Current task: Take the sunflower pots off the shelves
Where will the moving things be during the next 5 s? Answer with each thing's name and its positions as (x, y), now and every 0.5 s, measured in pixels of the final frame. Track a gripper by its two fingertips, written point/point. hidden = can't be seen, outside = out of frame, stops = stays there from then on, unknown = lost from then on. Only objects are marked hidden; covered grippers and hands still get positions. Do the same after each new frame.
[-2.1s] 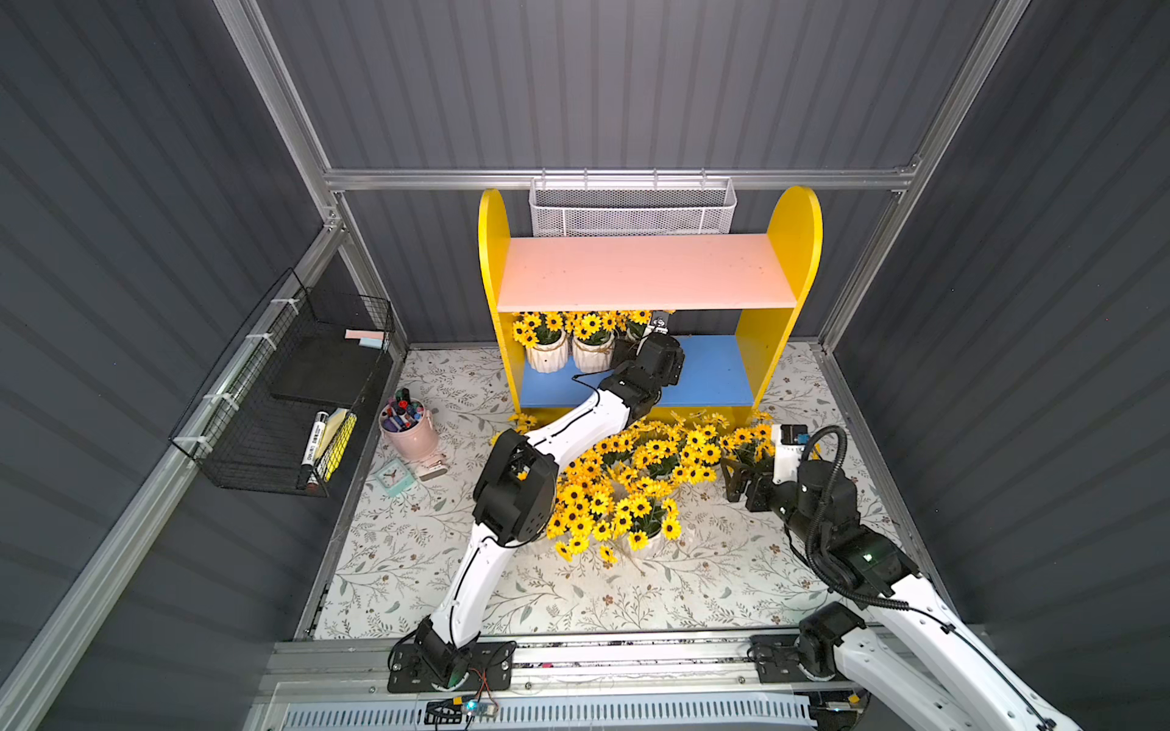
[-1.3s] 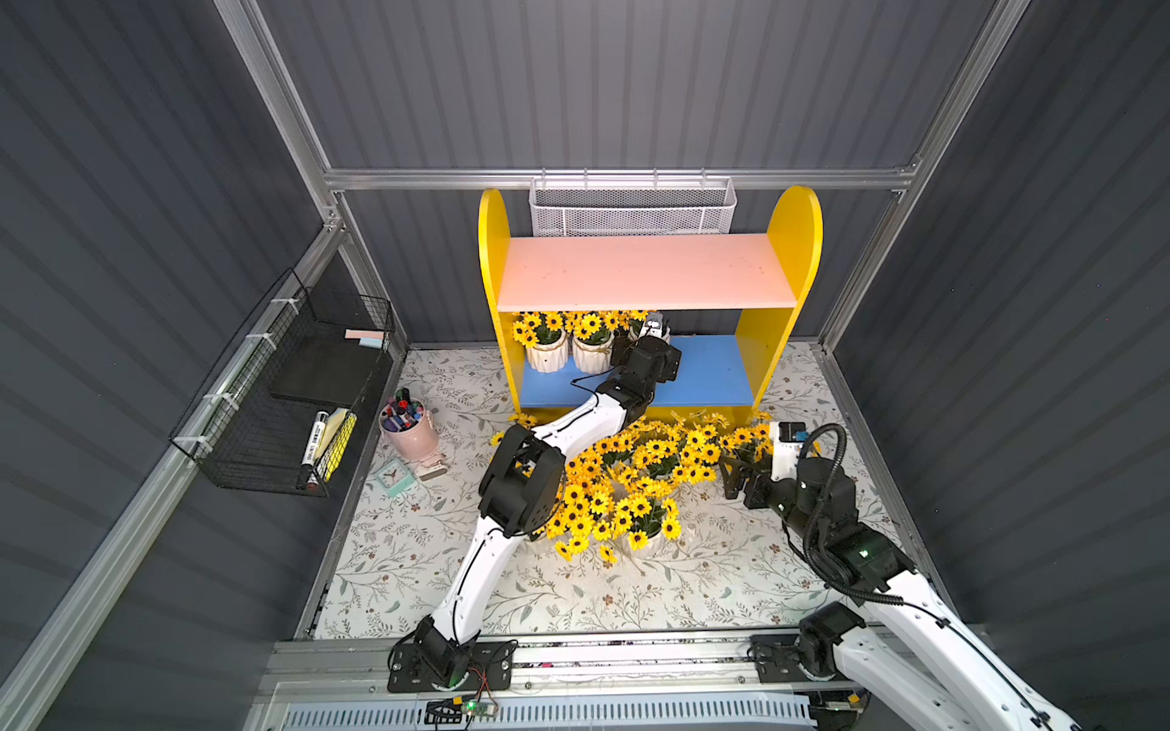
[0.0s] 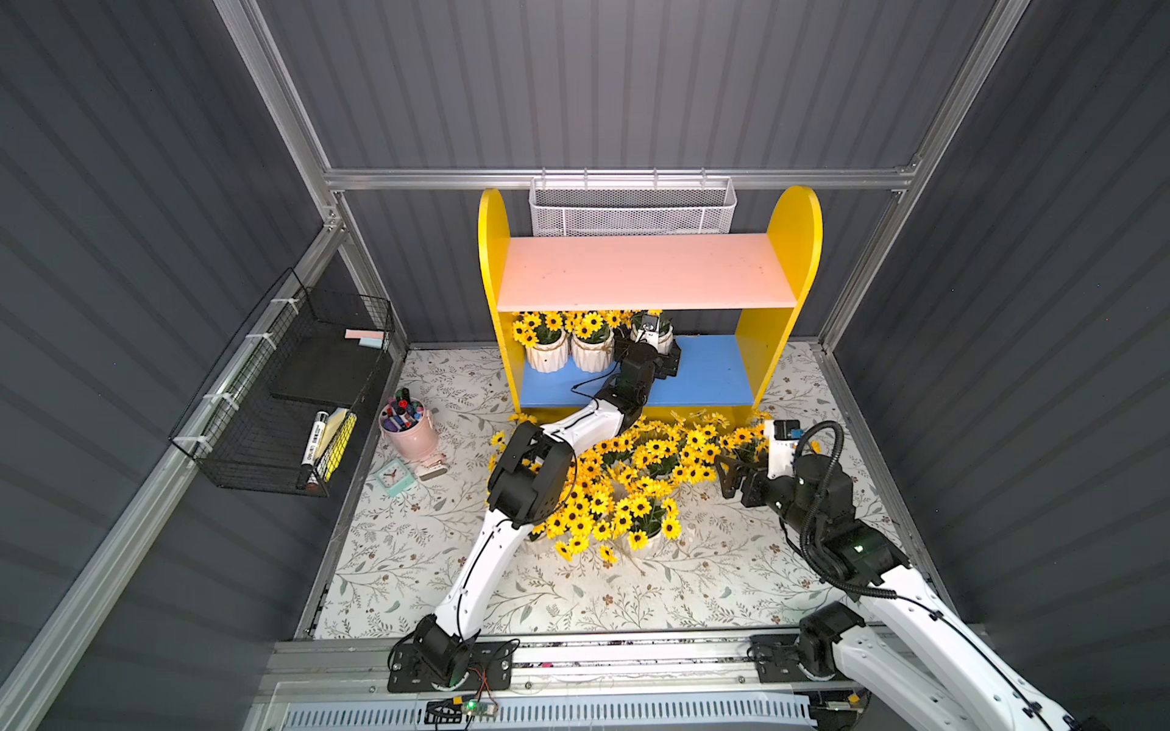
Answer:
sunflower pot: (653, 329) (653, 330) (656, 334) (667, 342) (679, 350) (679, 350) (685, 356) (720, 421) (759, 524) (764, 540) (766, 533)
robot's left gripper: (630, 332)/(670, 339) (633, 331)/(671, 339) (639, 339)/(676, 351) (649, 351)/(685, 367) (665, 363)/(699, 384) (664, 363)/(698, 384) (665, 357)/(700, 380) (701, 414)/(733, 454) (736, 507)/(764, 557) (740, 533)/(767, 577) (743, 521)/(775, 563)
robot's right gripper: (716, 455)/(757, 452) (715, 456)/(756, 453) (716, 457)/(757, 454) (719, 455)/(761, 453) (724, 452)/(767, 453) (732, 448)/(775, 452) (739, 444)/(781, 451) (786, 426)/(825, 447) (832, 422)/(858, 454) (832, 420)/(855, 450) (826, 419)/(848, 448)

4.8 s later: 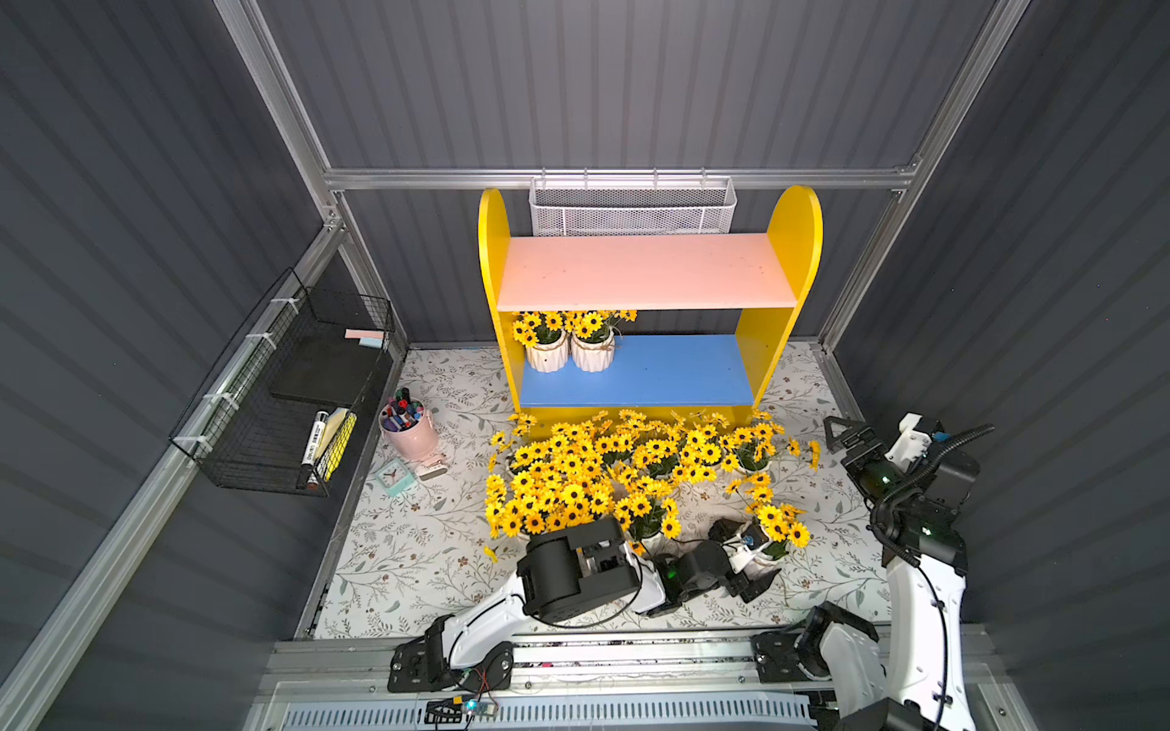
sunflower pot: (771, 535) (759, 530) (755, 538) (752, 541) (748, 541) stops
robot's left gripper: (747, 524)/(777, 567) (732, 524)/(764, 566) (729, 532)/(755, 580) (730, 536)/(751, 588) (726, 526)/(745, 577) (744, 521)/(761, 573) (739, 503)/(755, 557) (717, 456)/(737, 511) (566, 362)/(617, 388) (541, 393)/(592, 416) (532, 398)/(584, 422)
robot's right gripper: (828, 419)/(850, 448) (825, 419)/(846, 447) (824, 418)/(844, 445) (823, 417)/(844, 444) (823, 417)/(843, 444) (820, 417)/(839, 443) (819, 417)/(838, 442) (802, 413)/(821, 436) (727, 429)/(752, 431) (689, 556)/(712, 546) (716, 588)/(748, 583)

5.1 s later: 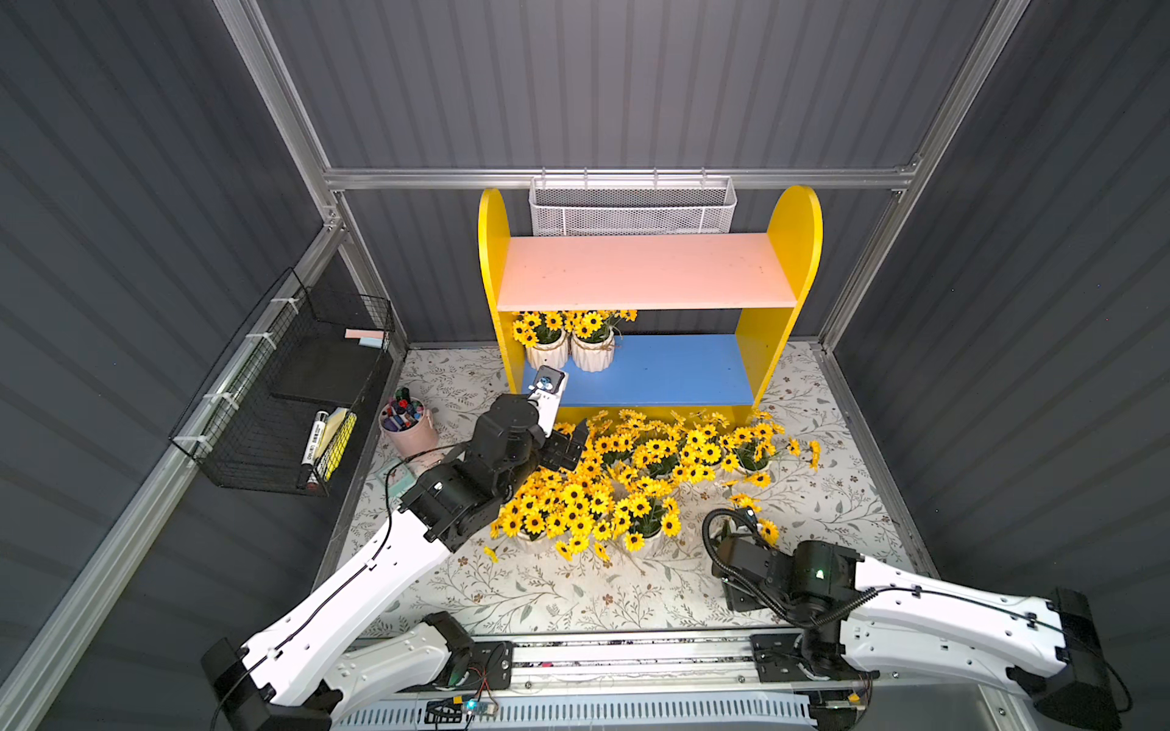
sunflower pot: (744, 537) (715, 515) (683, 503) stops
robot's left gripper: (532, 399)/(584, 422) (535, 397)/(586, 422) (534, 396)/(586, 421) (551, 387)/(601, 408) (574, 362)/(619, 370) (571, 351)/(614, 355) (576, 352)/(619, 359) (585, 351)/(627, 361) (578, 356)/(619, 363) (583, 343)/(624, 349) (587, 341)/(627, 346)
robot's right gripper: (716, 582)/(748, 578) (690, 559)/(725, 549) (663, 539)/(695, 527) (685, 520)/(729, 507) (703, 478)/(750, 469) (710, 465)/(756, 458) (710, 461)/(755, 455) stops

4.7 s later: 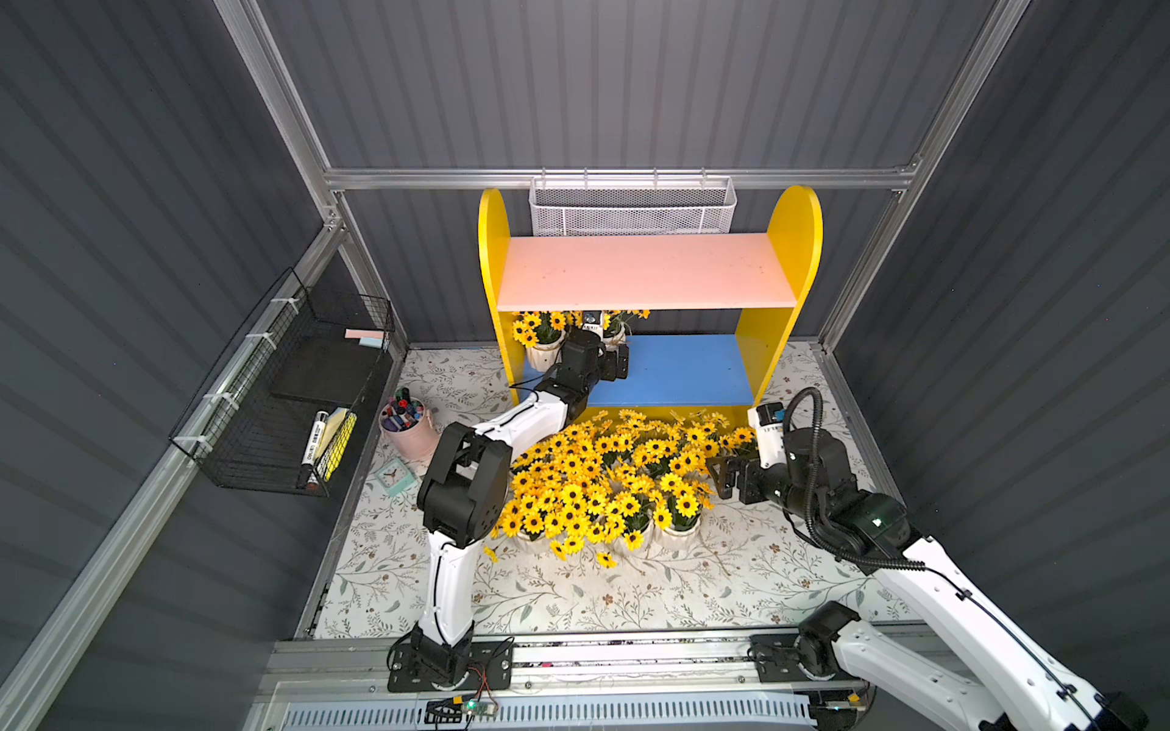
robot's left gripper: (585, 342)/(626, 347) (588, 339)/(628, 345) (592, 336)/(631, 344) (593, 335)/(632, 343) (592, 338)/(631, 346) (589, 339)/(628, 347) (589, 335)/(629, 344) (594, 327)/(635, 337) stops

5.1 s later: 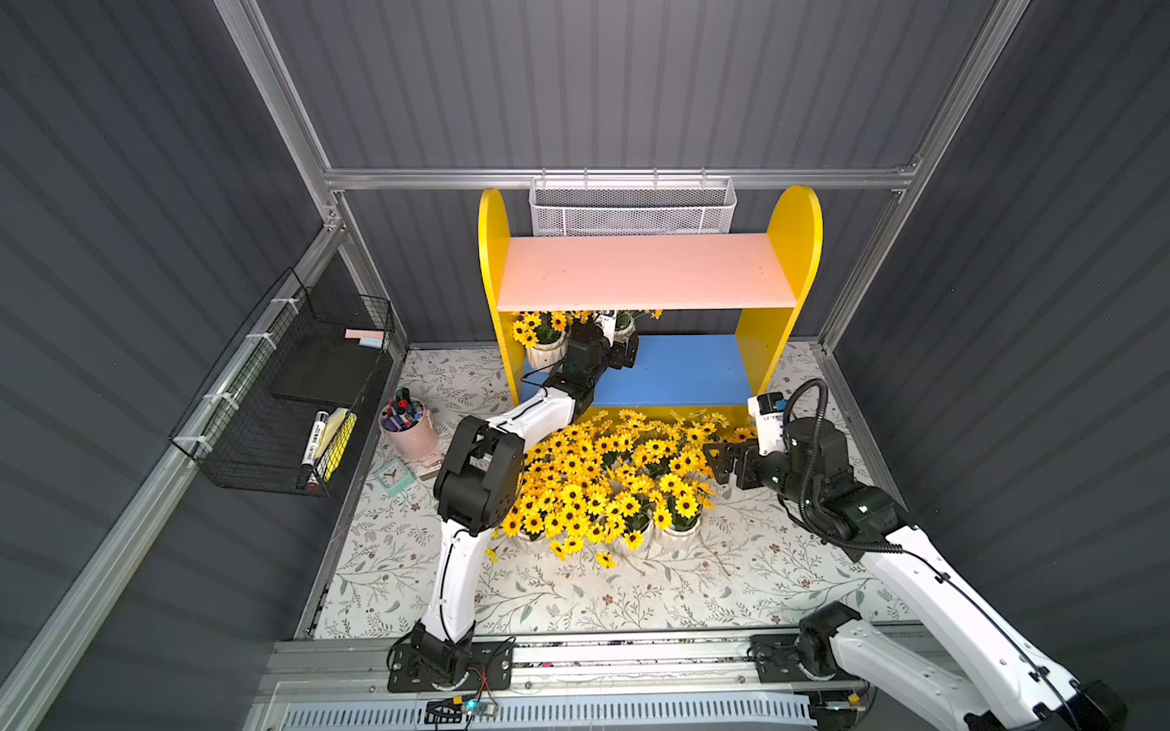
sunflower pot: (618, 327) (618, 327) (618, 328) (618, 332) (619, 340) (624, 345) (631, 348) (638, 347) (640, 346) (645, 349) (664, 365)
robot's left gripper: (595, 320)/(635, 331) (593, 320)/(630, 330) (593, 322)/(629, 332) (592, 326)/(626, 336) (588, 341)/(622, 350) (607, 361)/(647, 378) (606, 356)/(644, 374) (617, 348)/(653, 366) (624, 344)/(658, 362) (624, 344)/(657, 362) (640, 366)/(673, 391)
robot's right gripper: (703, 444)/(744, 439) (703, 444)/(744, 439) (703, 445)/(742, 440) (701, 444)/(741, 439) (698, 443)/(737, 437) (698, 442)/(737, 437) (698, 442)/(736, 437) (697, 442)/(735, 437) (697, 442)/(735, 436) (701, 439)/(741, 435) (731, 419)/(772, 424)

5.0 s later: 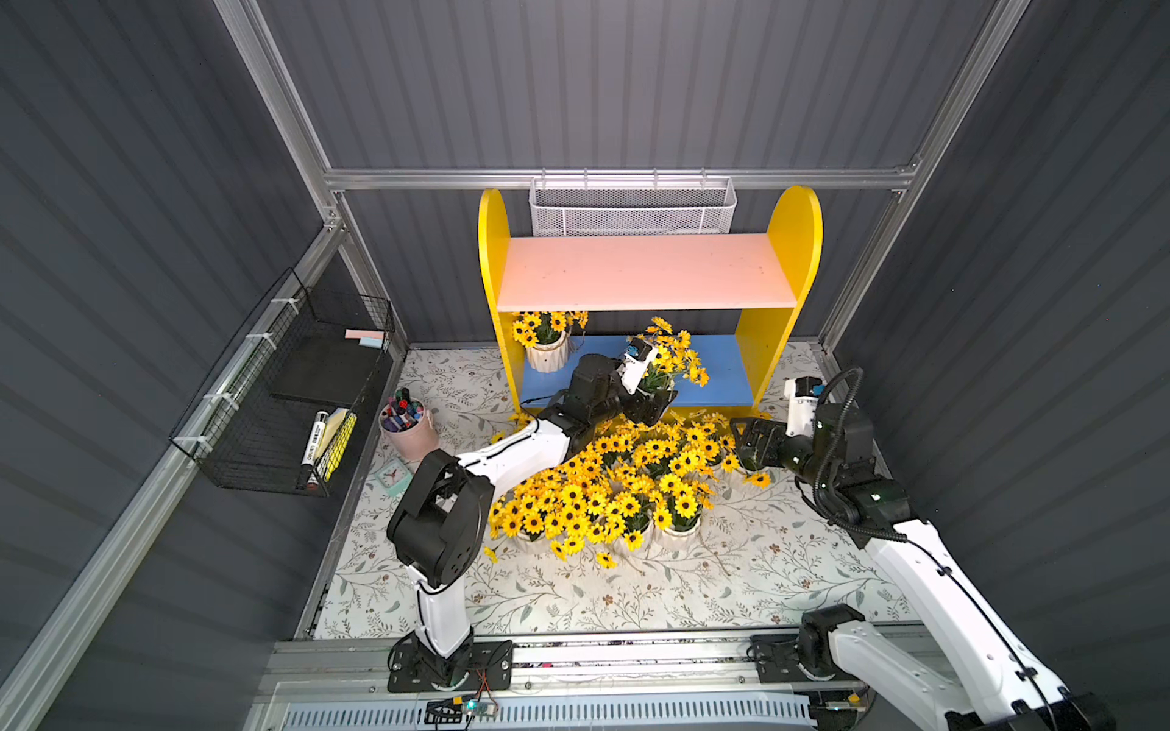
sunflower pot: (664, 365) (729, 426) (759, 512) (767, 509) (793, 498) (801, 510) stops
robot's left gripper: (640, 366)/(673, 391) (707, 417)/(738, 461) (734, 498)/(762, 545) (745, 496)/(777, 537) (765, 488)/(799, 529) (775, 501)/(810, 540) (774, 500)/(810, 542) (748, 513)/(778, 561) (691, 440)/(728, 492) (535, 373)/(583, 385) (528, 357)/(574, 359)
robot's right gripper: (731, 419)/(772, 424) (786, 410)/(822, 430) (840, 414)/(862, 445) (839, 408)/(856, 438) (838, 407)/(854, 437) (863, 387)/(873, 417) (857, 387)/(866, 416) (856, 388)/(865, 417) (805, 383)/(821, 405) (708, 406)/(732, 412) (710, 400)/(737, 405)

